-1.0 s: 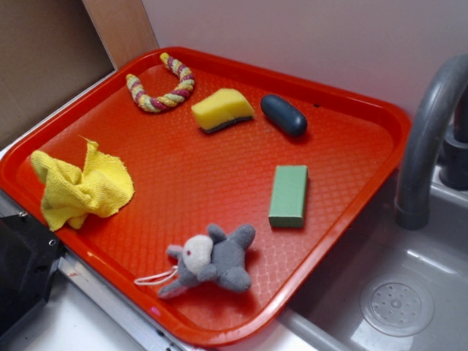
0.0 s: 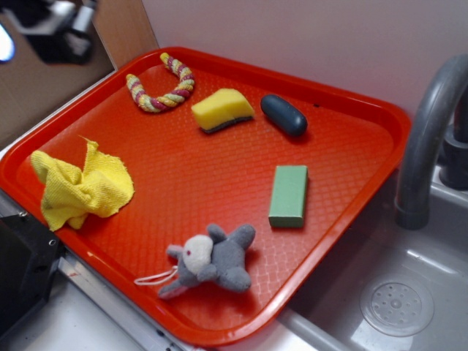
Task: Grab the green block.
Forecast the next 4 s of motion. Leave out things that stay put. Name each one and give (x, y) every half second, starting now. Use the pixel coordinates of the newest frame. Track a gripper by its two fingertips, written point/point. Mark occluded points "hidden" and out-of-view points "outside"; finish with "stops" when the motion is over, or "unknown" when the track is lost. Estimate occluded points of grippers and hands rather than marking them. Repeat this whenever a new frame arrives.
green block: (289, 196) (289, 196) (289, 196) (289, 196) (289, 196) (288, 196) (244, 159) (138, 81) (75, 60)
robot's right gripper: (8, 44)/(68, 45) (123, 86)/(188, 78) (195, 117)/(259, 112) (245, 148)/(310, 149) (271, 186)/(336, 191) (277, 197)/(327, 202) (255, 174)/(298, 182) (154, 80)/(188, 90) (76, 46)/(108, 57)

